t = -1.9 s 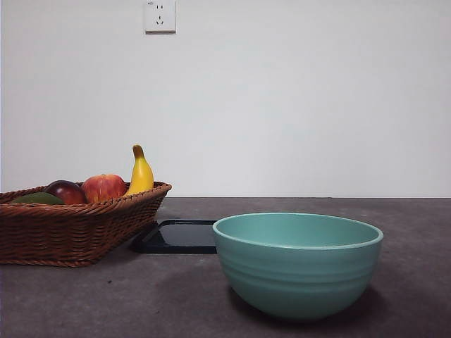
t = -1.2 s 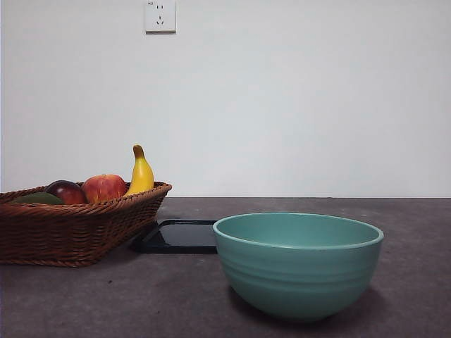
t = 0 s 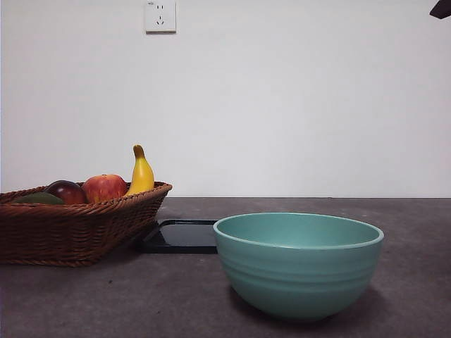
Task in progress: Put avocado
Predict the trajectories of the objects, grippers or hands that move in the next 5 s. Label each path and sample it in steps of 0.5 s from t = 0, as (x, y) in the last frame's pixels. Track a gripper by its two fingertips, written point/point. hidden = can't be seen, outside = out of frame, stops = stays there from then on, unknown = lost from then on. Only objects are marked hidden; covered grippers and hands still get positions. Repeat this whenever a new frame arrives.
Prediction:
green avocado: (37, 218) (37, 218) (37, 218) (37, 218) (37, 218) (34, 208) (78, 118) (175, 87) (284, 179) (288, 238) (293, 251)
left gripper: outside (0, 52)/(24, 47) (6, 131)/(49, 127) (10, 196)/(66, 194) (14, 224)/(64, 222) (17, 211)/(63, 209) (58, 116)/(108, 115) (152, 87)/(208, 77) (262, 177)/(319, 171) (271, 230)/(325, 235) (279, 196)/(338, 188)

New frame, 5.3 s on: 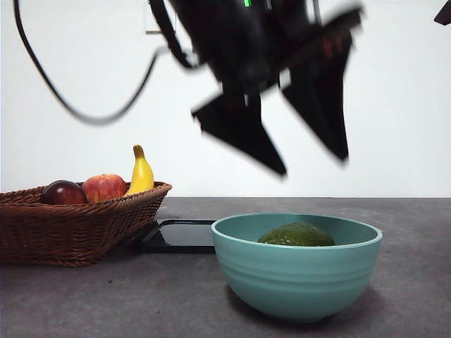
green avocado: (297, 259) (300, 260) (300, 260) (300, 260) (300, 260) (287, 240) (257, 187) (236, 182) (234, 201) (235, 210) (235, 210)
teal bowl: (297, 265) (297, 265) (297, 265) (297, 265) (297, 265) (283, 246) (255, 192) (237, 184) (235, 203) (236, 213) (236, 213)
left gripper: (284, 175)/(345, 160) (143, 52)/(188, 30) (60, 34)/(102, 0) (35, 54)/(76, 0) (35, 54)/(76, 0) (35, 53)/(77, 0) (37, 52)/(78, 0) stops
right gripper: (405, 0)/(435, 21) (397, 0)/(428, 29) (369, 59)/(405, 90) (335, 154)/(372, 175) (312, 225)/(338, 226) (309, 219)/(319, 217) (291, 174)/(298, 173) (268, 173)/(273, 173) (261, 176)/(273, 178) (264, 137)/(282, 142) (288, 0)/(307, 9)

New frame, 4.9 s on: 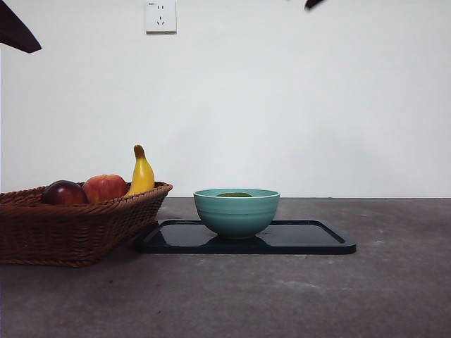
left gripper: (39, 51)/(80, 0) (39, 51)/(80, 0) (42, 41)/(81, 0) (50, 18)/(84, 0) (44, 1)/(78, 0) outside outside outside outside outside outside

